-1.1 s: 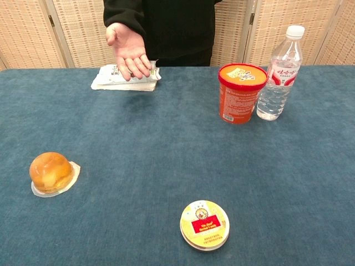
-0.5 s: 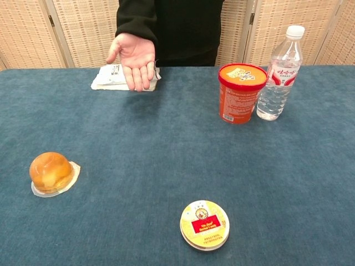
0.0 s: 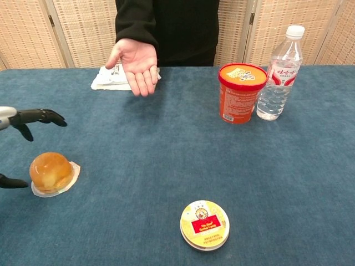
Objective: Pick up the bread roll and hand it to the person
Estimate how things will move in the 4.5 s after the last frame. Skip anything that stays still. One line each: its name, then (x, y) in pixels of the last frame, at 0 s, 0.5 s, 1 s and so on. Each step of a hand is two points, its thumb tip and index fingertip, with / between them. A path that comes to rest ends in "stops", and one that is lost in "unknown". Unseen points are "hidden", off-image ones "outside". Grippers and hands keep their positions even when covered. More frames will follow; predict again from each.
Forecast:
orange dome-shaped jelly cup: (54, 175) (53, 175) (53, 176) (54, 167) (70, 107) (116, 65) (125, 71) (126, 70) (129, 71) (128, 67)
five-fingered robot hand: (27, 185)/(66, 125) (50, 191)/(84, 140) (50, 193)/(77, 152) (49, 180)/(67, 149) (66, 120)/(83, 89) (113, 75)/(129, 50) (122, 79)/(138, 53) (117, 75)/(147, 32) (60, 62)/(85, 14) outside
human hand: (108, 68)/(136, 95) (98, 66)/(132, 95) (93, 64)/(129, 95) (91, 65)/(127, 97) (87, 67)/(123, 99) (79, 70)/(115, 100) (85, 74)/(121, 96) (95, 77)/(121, 91) (93, 77)/(124, 92) (93, 68)/(124, 88)

